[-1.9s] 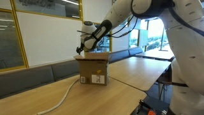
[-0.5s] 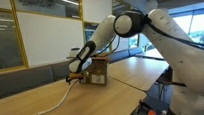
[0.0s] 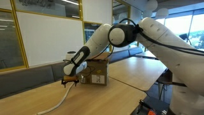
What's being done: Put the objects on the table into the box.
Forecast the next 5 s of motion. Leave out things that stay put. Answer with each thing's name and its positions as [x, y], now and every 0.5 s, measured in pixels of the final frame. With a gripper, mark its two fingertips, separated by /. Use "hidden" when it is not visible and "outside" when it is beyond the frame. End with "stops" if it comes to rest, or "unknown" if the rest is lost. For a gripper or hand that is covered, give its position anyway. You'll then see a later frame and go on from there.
white rope: [63, 100] [63, 100] [63, 100] [63, 100] [63, 100] [63, 99] [62, 94] [61, 89] [63, 80] [69, 65] [76, 51]
gripper: [75, 86]/[66, 87] [73, 91]/[63, 92] [71, 94]/[62, 96] [72, 95]/[63, 97] [71, 95]/[64, 97] [69, 95]/[67, 96] [69, 95]/[68, 95] [65, 85]/[64, 85] [64, 67]/[62, 67] [68, 49]/[67, 49] [76, 35]/[75, 35]

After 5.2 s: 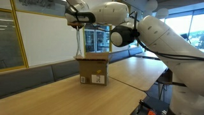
white rope: [78, 45] [84, 48] [90, 50] [95, 53] [98, 57] hidden hidden hidden hidden hidden hidden
gripper: [79, 30]/[78, 30] [86, 28]/[85, 28] [91, 34]/[90, 34] [95, 42]/[95, 42] [99, 52]/[98, 53] [102, 60]/[101, 60] [104, 61]/[103, 62] [107, 61]/[102, 62] [106, 55]/[99, 56] [108, 48]/[100, 50] [119, 45]/[111, 47]

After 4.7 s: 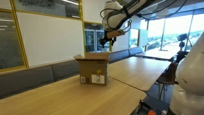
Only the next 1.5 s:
gripper: [112, 45]/[104, 48] [124, 46]/[117, 48] [132, 48]/[127, 49] [133, 48]/[129, 50]

